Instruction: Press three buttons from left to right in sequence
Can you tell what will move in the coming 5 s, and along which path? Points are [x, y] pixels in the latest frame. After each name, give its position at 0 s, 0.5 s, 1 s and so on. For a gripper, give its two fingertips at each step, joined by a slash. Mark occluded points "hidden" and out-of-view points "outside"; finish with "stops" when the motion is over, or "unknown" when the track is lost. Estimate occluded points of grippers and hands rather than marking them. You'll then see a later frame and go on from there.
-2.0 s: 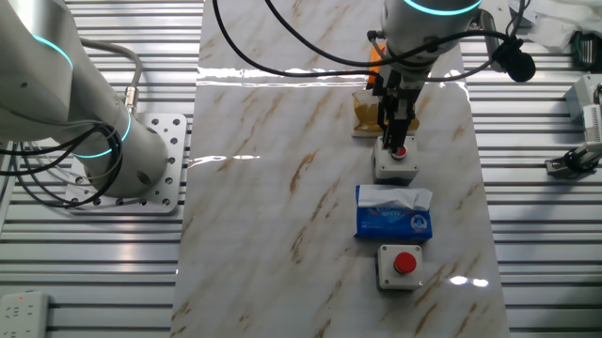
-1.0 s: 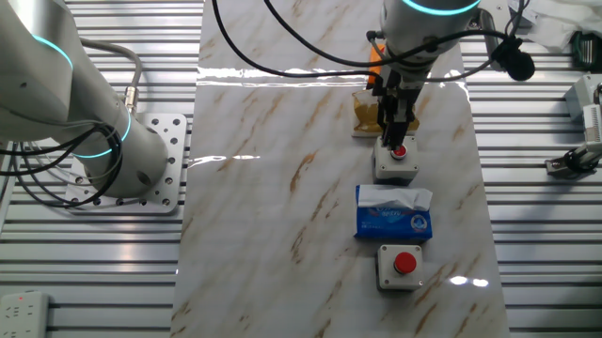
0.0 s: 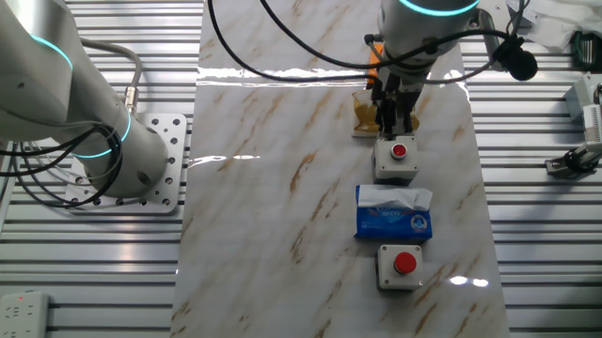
gripper: [382, 129]/[384, 138] [382, 149]/[384, 159] [385, 154]/[388, 165] [386, 165]/[389, 175] [393, 174]/[393, 175] [399, 192]/[399, 192] [403, 215]/[403, 215] [409, 231]/[409, 231] stops

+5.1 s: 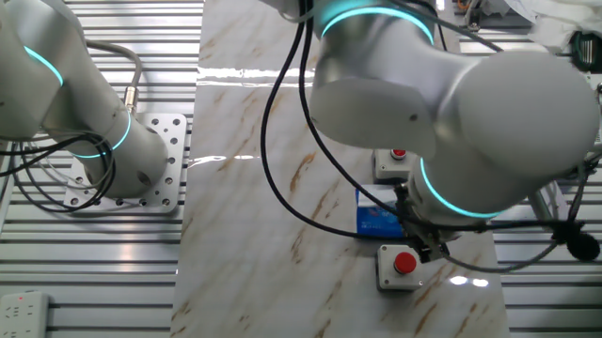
gripper: [408, 231]/[408, 231] [410, 231]/[410, 231] [408, 232]/[408, 232] [408, 250]/[408, 250] [402, 258]/[402, 258] [402, 260]/[402, 260] stops

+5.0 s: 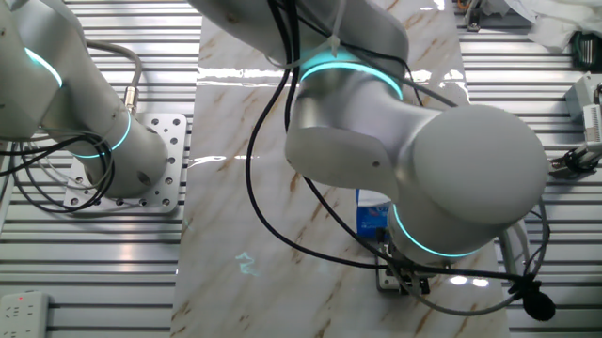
gripper: [401, 263]/[401, 263] [401, 260]/[401, 260] [403, 258]/[403, 258] [401, 248]/[401, 248] [410, 215]/[410, 215] [411, 184]/[411, 184] [400, 185]/[400, 185] stops

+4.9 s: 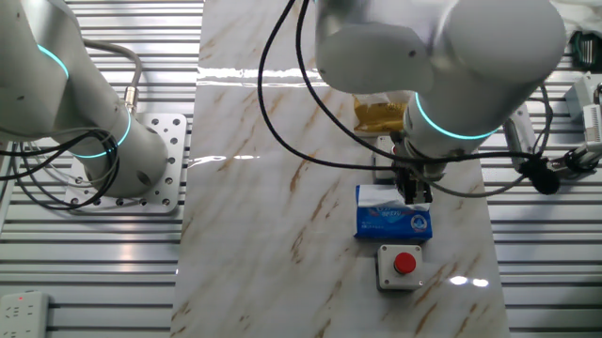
gripper: [400, 185]/[400, 185] [401, 184]/[401, 184] [400, 168]/[400, 168] [404, 154]/[404, 154] [403, 152]/[403, 152] [403, 151]/[403, 154] [404, 141]/[405, 167] [404, 145]/[405, 165] [402, 147]/[403, 167] stops

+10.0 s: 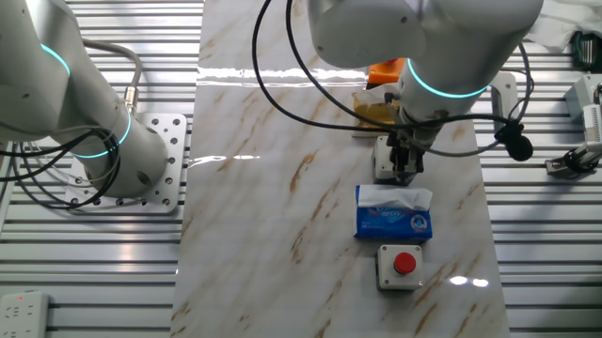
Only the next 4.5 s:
gripper: [398, 152]/[398, 171] [398, 153]/[399, 172] [399, 155]/[399, 174] [400, 154]/[400, 173] [396, 146]/[397, 165] [395, 143]/[396, 163] [395, 134]/[396, 153] [396, 139]/[396, 147] stops

